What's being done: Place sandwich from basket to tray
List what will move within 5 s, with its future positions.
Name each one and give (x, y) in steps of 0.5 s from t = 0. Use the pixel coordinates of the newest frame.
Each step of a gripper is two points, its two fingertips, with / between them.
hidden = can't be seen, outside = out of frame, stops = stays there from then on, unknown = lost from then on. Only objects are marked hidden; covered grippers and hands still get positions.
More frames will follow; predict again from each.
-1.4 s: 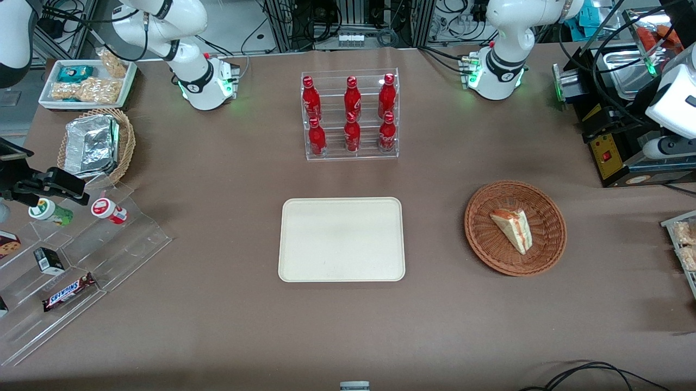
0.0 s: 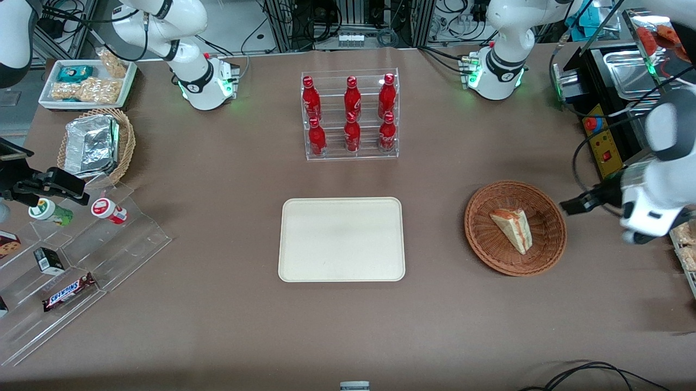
triangular sandwich: (513, 229) (513, 229) (513, 229) (513, 229) (509, 231) (427, 229) (356, 231) (346, 239) stops
gripper: (562, 207)/(593, 190) (525, 233)/(546, 214) (512, 231)/(532, 212) (507, 226)/(525, 209) (510, 224)/(514, 219) (422, 207)/(427, 206) (358, 211)/(364, 211) (346, 227)/(354, 226) (333, 233)/(361, 228) (406, 197)/(446, 189) (539, 154)/(583, 145)

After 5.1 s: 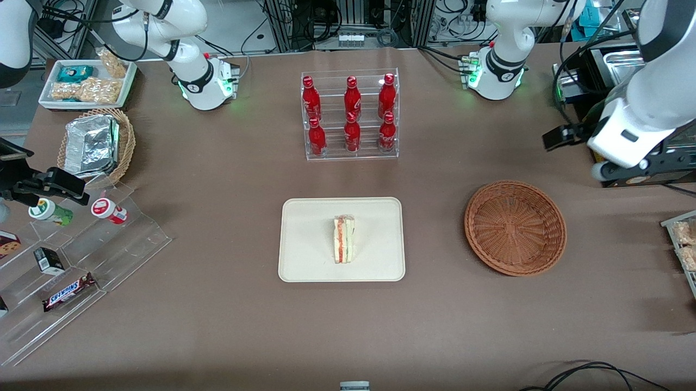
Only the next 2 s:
gripper: (550, 146)/(595, 138) (571, 124)/(616, 116) (577, 120)/(624, 112) stops

